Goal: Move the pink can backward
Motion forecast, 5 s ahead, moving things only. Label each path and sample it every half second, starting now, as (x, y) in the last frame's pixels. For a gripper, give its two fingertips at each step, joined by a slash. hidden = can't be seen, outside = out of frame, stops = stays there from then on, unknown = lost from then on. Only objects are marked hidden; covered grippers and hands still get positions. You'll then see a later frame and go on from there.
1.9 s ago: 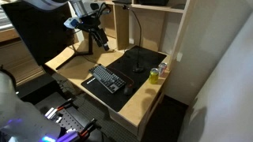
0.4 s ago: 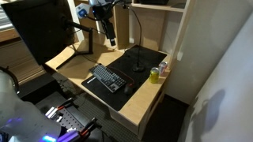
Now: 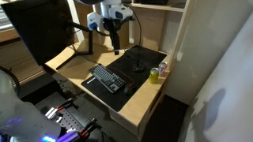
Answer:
gripper: (118, 55)/(114, 46) (116, 56)/(115, 47) (124, 49)/(125, 39) (137, 48)/(138, 39) (139, 50)/(138, 40) (153, 53)/(152, 45) (154, 52)/(152, 43) (168, 53)/(163, 45) (172, 49)/(168, 41) (170, 57)/(164, 49) (171, 59)/(163, 52)

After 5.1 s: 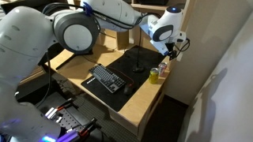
pink can: (162, 69) (162, 69) (162, 69) (162, 69) (162, 69) (162, 69) (162, 69) (164, 67) (169, 59) (174, 51) (166, 58)
gripper: (171, 60)/(163, 53) (167, 65)/(160, 58) (168, 66)/(160, 60) (167, 67)/(161, 60) (165, 71)/(160, 63) (165, 71)/(161, 63) (166, 72)/(162, 64) (166, 70)/(163, 64) (177, 59)/(172, 53) (182, 50)/(173, 44) (173, 60)/(162, 53)

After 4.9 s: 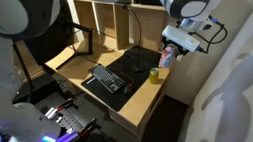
pink can: (168, 56) (153, 72) (149, 74) (149, 77) (149, 81) (149, 83) (147, 82) (147, 84) stops
gripper: (176, 57)/(165, 51) (160, 74)/(149, 66) (158, 74)/(147, 67) (149, 82)/(139, 77) (156, 85)/(146, 81) (155, 82)/(146, 78) (154, 83)/(145, 78) (152, 83)/(143, 78) (154, 86)/(145, 82) (153, 85)/(144, 81) (153, 89)/(142, 83)

